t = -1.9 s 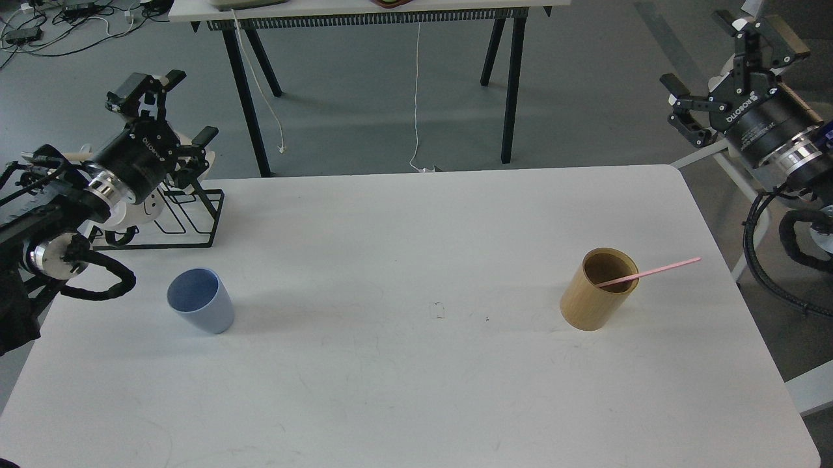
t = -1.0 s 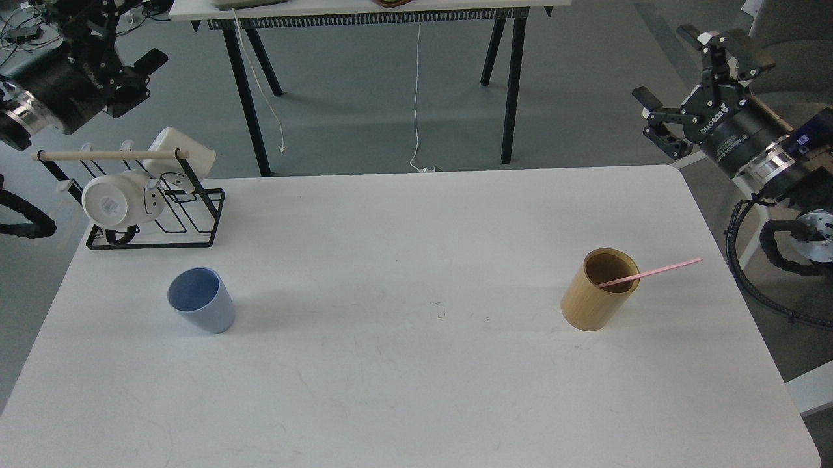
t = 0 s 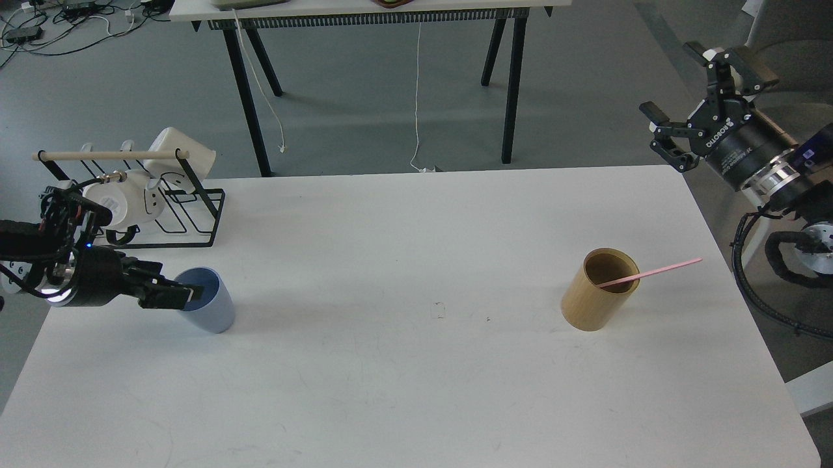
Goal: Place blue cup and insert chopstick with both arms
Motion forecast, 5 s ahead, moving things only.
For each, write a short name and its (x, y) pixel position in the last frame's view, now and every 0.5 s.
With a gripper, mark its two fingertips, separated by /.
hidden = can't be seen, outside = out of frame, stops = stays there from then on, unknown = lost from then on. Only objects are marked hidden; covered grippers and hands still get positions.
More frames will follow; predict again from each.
blue cup: (200, 300) (200, 300) (204, 297) (309, 250) (397, 264) (430, 300) (442, 315) (459, 316) stops
robot's left gripper: (200, 292)/(160, 273) (195, 292)/(164, 279) (185, 285)/(185, 285) (273, 228)/(273, 228) (420, 261)/(420, 261) (434, 288)/(434, 288) (439, 295)/(433, 287) (450, 289)/(436, 275) (474, 134)/(460, 155) (413, 47)/(423, 89) (400, 57)/(410, 99)
robot's right gripper: (683, 51)/(643, 106) (687, 54)/(646, 109) (691, 56)/(650, 111) (728, 46)/(683, 101) (770, 40)/(720, 95) (770, 40)/(721, 95) (769, 42)/(720, 97) (769, 42)/(720, 97) outside/(795, 70) (785, 132)/(828, 131) (690, 302)/(722, 291)

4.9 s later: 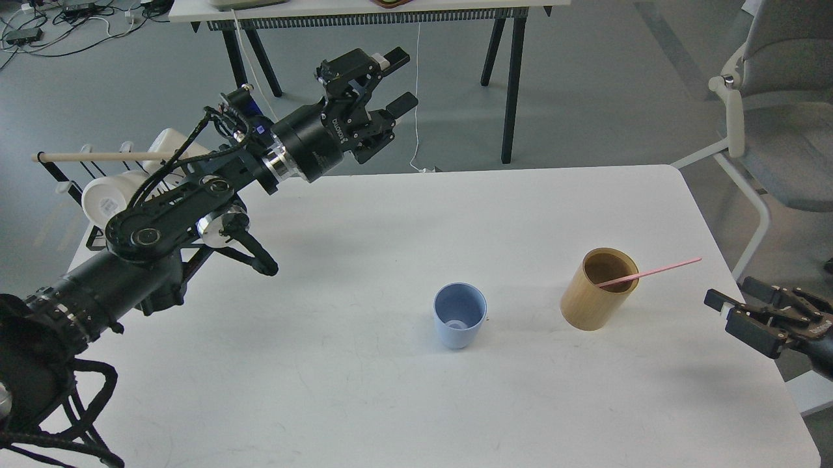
pink chopstick: (644, 273) (644, 273) (646, 266) (649, 260) (649, 236) (582, 177) (525, 214) (514, 265) (496, 304) (490, 312) (491, 309)
robot's left gripper: (400, 56)/(410, 98) (391, 66)/(402, 108) (389, 67)/(400, 110) (387, 70)/(399, 116) (386, 76)/(397, 122) (382, 75)/(394, 121) (382, 77)/(393, 122) (387, 80)/(398, 126) (385, 85)/(397, 131) (370, 75)/(383, 122) (217, 22)/(257, 71)
robot's right gripper: (706, 299)/(739, 287) (650, 283)/(675, 274) (654, 266)/(663, 263) (657, 260)/(657, 260) (687, 215)/(687, 215) (737, 84)/(737, 84) (542, 202)/(542, 202) (527, 244)/(527, 244) (510, 275)/(527, 248) (536, 106)/(559, 102) outside/(659, 61)

